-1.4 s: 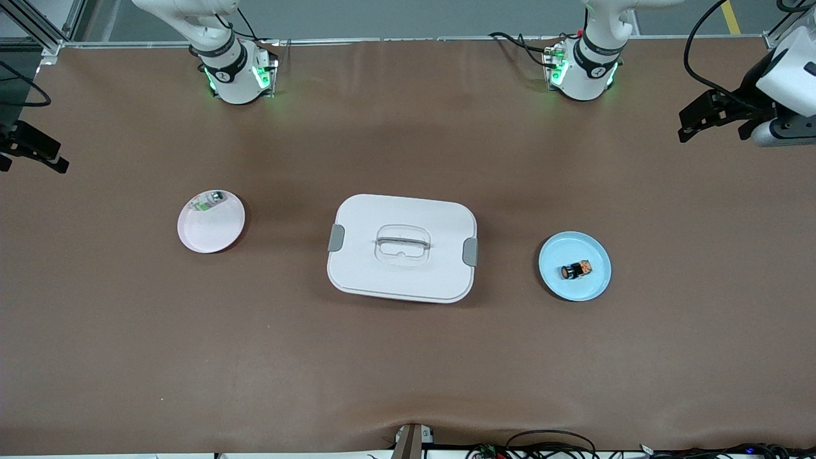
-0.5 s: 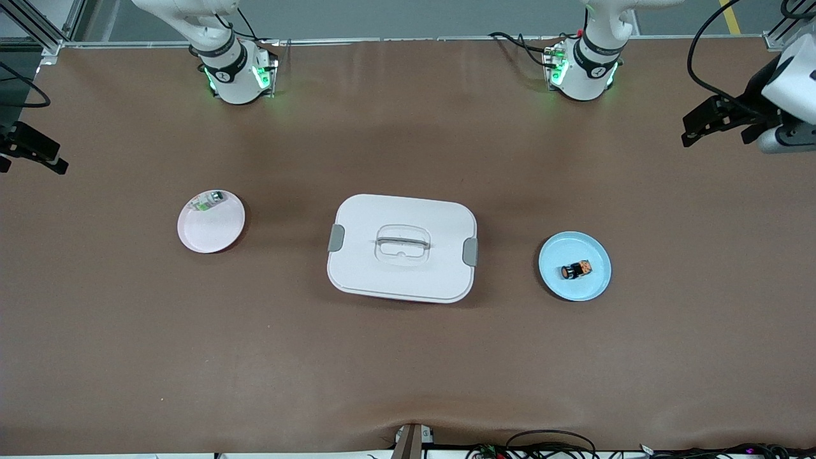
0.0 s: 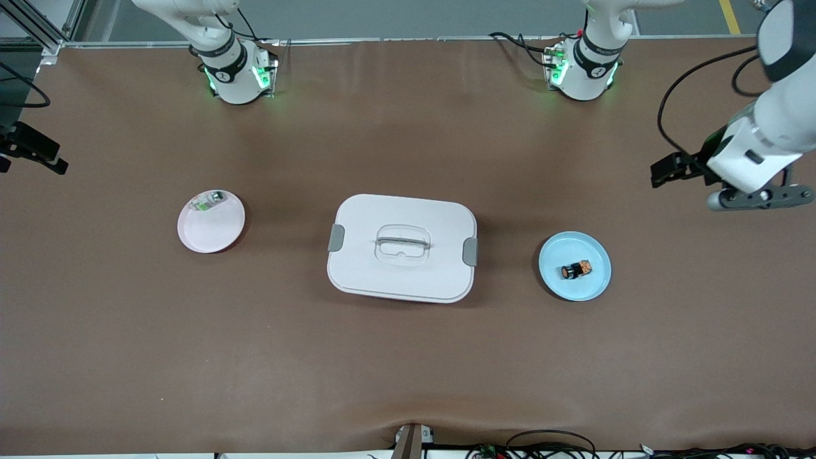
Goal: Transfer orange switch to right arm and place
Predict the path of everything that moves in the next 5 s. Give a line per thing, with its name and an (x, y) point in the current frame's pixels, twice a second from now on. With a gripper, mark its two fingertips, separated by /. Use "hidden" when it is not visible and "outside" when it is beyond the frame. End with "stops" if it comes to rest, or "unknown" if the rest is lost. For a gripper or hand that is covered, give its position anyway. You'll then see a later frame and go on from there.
orange and black switch: (576, 269) (576, 269) (576, 269) (576, 269) (576, 269) (573, 269) (576, 271) (571, 266) (539, 252) (482, 227) (429, 200)
robot's left gripper: (654, 185)/(702, 182) (622, 218)/(663, 216) (596, 249)/(632, 243) (571, 264)/(603, 256) (565, 271)/(596, 262) (561, 274)/(590, 266) (565, 279)/(588, 273) (570, 275)/(594, 267) (529, 263)/(552, 250) (469, 243)/(488, 223) (409, 215)/(425, 191)
robot's right gripper: (10, 168)/(63, 169) (9, 168)/(63, 170) (9, 168)/(63, 170) (9, 168)/(63, 170) (9, 168)/(63, 170) (9, 168)/(63, 170) (9, 168)/(62, 170) (11, 168)/(65, 169) (31, 163)/(83, 163) (102, 149)/(154, 143) (213, 143)/(259, 147)

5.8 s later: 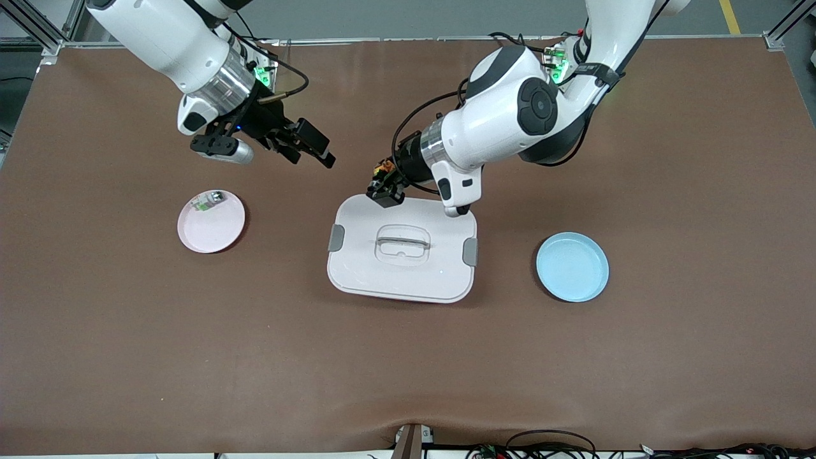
orange and black switch: (383, 173) (370, 167) (363, 163) (359, 162) (357, 161) (355, 161) (350, 163) (324, 172) (260, 188) (193, 205) (182, 216)
robot's left gripper: (370, 195)/(382, 167) (359, 193)/(369, 163) (349, 188)/(358, 159) (348, 189)/(358, 159) (347, 188)/(357, 159) (344, 186)/(354, 157) (349, 196)/(362, 157) (413, 230)/(426, 191) (507, 261)/(531, 229) (610, 260)/(648, 238) (690, 225)/(743, 214)
robot's right gripper: (299, 160)/(332, 164) (320, 166)/(348, 171) (331, 171)/(359, 177) (346, 164)/(377, 166) (350, 165)/(377, 166) (359, 166)/(371, 166) (354, 167)/(365, 168) (336, 165)/(347, 165) (254, 179)/(268, 175) (182, 202)/(194, 191) (149, 234)/(157, 221)

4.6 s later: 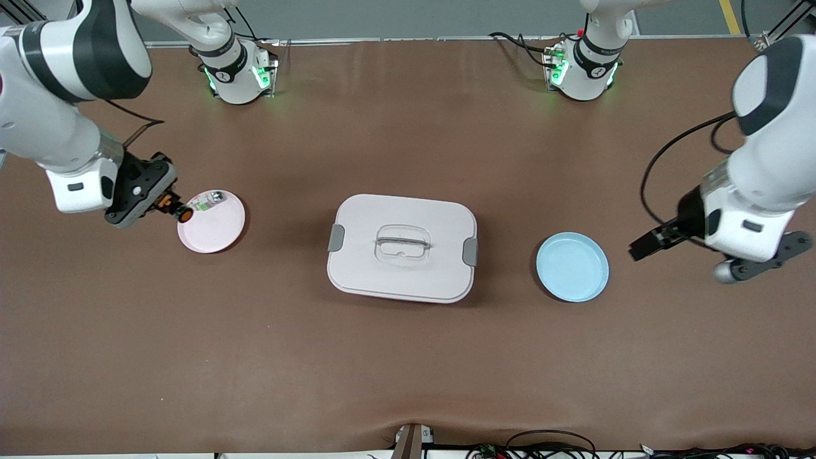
orange and black switch: (177, 209) (184, 219) (190, 228) (203, 227) (211, 226) stops
robot's left gripper: (634, 255)/(675, 236) (698, 209)/(753, 200) (688, 170)/(744, 162) (687, 166)/(742, 158) (685, 165)/(738, 157) (706, 165)/(760, 158) (702, 160)/(755, 154) (692, 157)/(747, 154) (680, 158)/(735, 155) stops
robot's right gripper: (165, 209)/(176, 197) (151, 238)/(158, 226) (178, 234)/(183, 223) (191, 233)/(195, 223) (200, 230)/(203, 219) (204, 230)/(207, 218) (201, 230)/(210, 200) (174, 216)/(193, 187) (148, 201)/(184, 190) (93, 177)/(138, 172) (38, 142)/(93, 135)

